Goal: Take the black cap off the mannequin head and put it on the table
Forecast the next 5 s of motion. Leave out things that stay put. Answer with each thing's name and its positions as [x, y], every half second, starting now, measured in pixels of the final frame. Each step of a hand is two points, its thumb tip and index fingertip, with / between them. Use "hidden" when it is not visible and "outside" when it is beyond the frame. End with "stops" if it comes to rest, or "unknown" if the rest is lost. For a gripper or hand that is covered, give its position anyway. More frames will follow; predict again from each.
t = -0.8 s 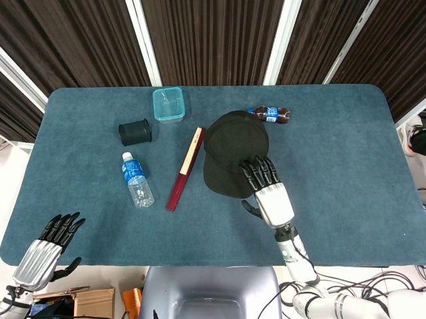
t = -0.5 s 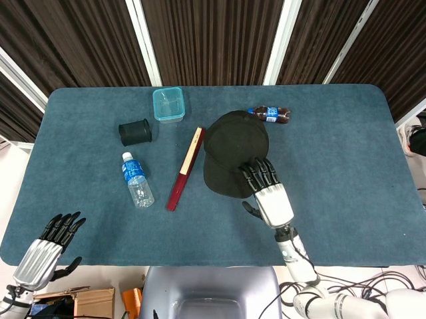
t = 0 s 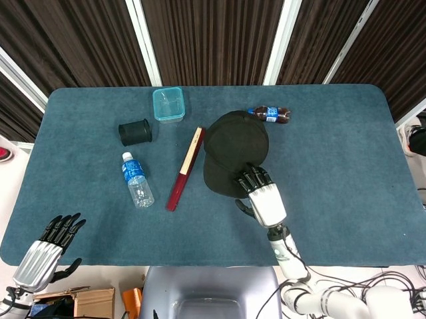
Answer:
black cap: [236, 153] [236, 153] [236, 152] [236, 149] [236, 144] [241, 130] [257, 109] [315, 117] [312, 146] [302, 175] [302, 191]
right robot hand: [237, 201]/[238, 179] [236, 198]/[236, 178] [236, 194]/[235, 176] [237, 188]/[238, 174] [238, 180]/[238, 168] [242, 160]/[241, 151] [254, 140]/[252, 131] [308, 144]/[306, 134] [304, 170]/[302, 161] [291, 200]/[285, 184] [294, 227]/[284, 199]

